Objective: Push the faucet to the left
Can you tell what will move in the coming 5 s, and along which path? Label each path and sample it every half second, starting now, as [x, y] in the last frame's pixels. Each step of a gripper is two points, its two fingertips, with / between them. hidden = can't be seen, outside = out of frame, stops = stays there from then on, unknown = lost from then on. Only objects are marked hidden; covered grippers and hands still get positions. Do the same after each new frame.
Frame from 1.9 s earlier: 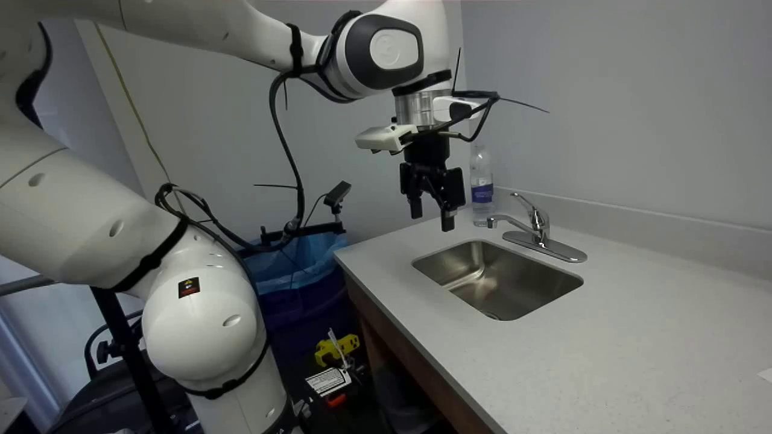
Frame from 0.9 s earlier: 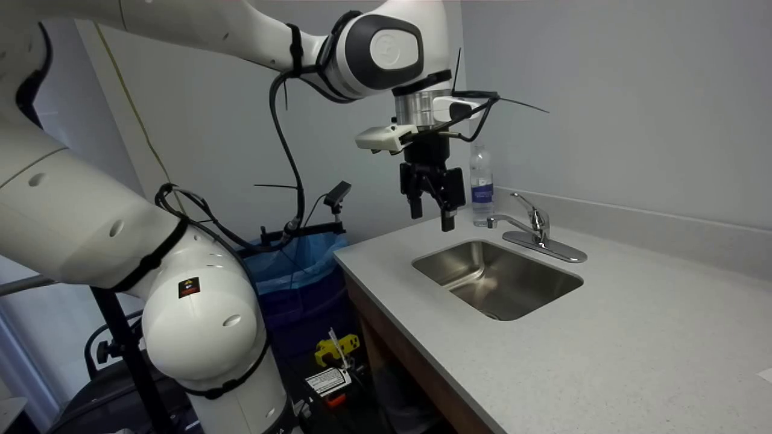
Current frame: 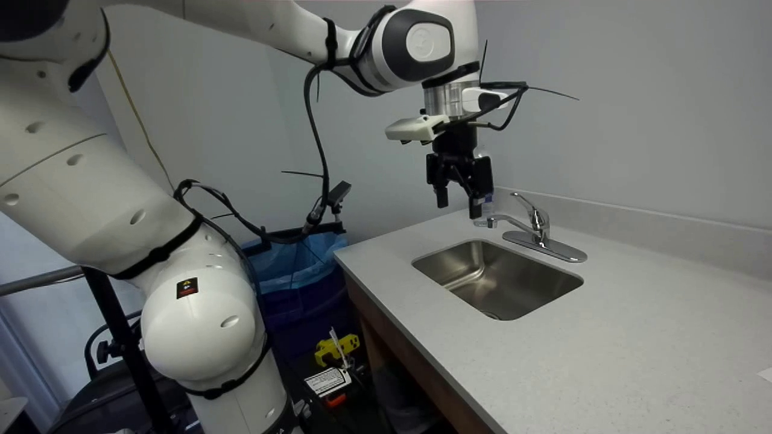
gripper: [476, 217]/[445, 208] [506, 228]/[476, 218] [537, 222]/[506, 213] [581, 208]/[546, 200] [585, 208]/[550, 200] [582, 212]/[547, 204] [557, 239]/[525, 229] [544, 241]/[519, 233] [523, 238]/[516, 235] [514, 231]/[514, 231] [498, 227]/[497, 227]

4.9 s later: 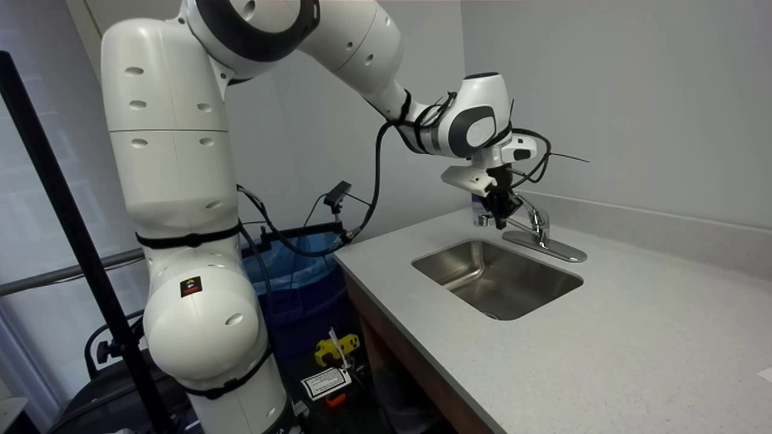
gripper: [502, 228]/[501, 228] [478, 219]/[477, 219] [469, 217]/[469, 217] [462, 214]/[462, 214] [460, 212]/[459, 212] [460, 213]/[460, 213] [460, 213]/[459, 213] [460, 213]/[460, 213] [467, 216]/[467, 216] [474, 221]/[474, 221] [474, 213]/[474, 213]

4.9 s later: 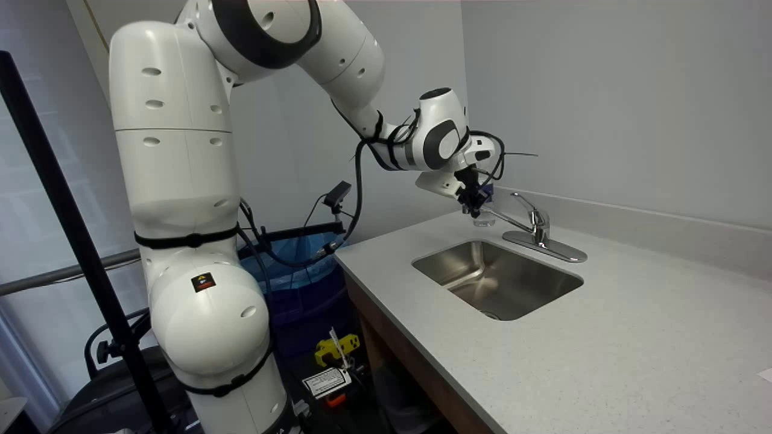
chrome faucet spout: [501, 216] [503, 214] [507, 212] [512, 210] stops
gripper: [475, 215]/[475, 215] [475, 208]/[475, 208] [481, 202]/[481, 202] [490, 198]/[489, 197] [494, 196]/[494, 196] [495, 196]/[495, 196] [496, 195]/[495, 195] [497, 195]/[496, 195] [484, 195]/[484, 195] [485, 185]/[485, 185] [498, 180]/[498, 180]

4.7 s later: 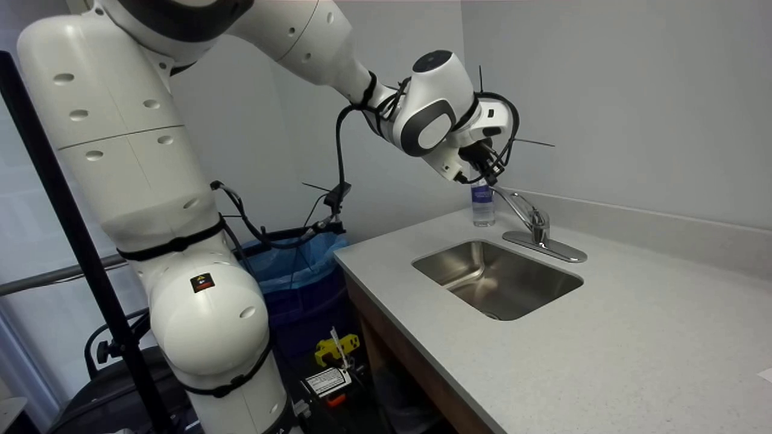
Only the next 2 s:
gripper: [492, 183]/[492, 183] [499, 179]/[499, 178] [504, 181]/[491, 172] [507, 179]/[483, 163] [504, 180]/[480, 163]

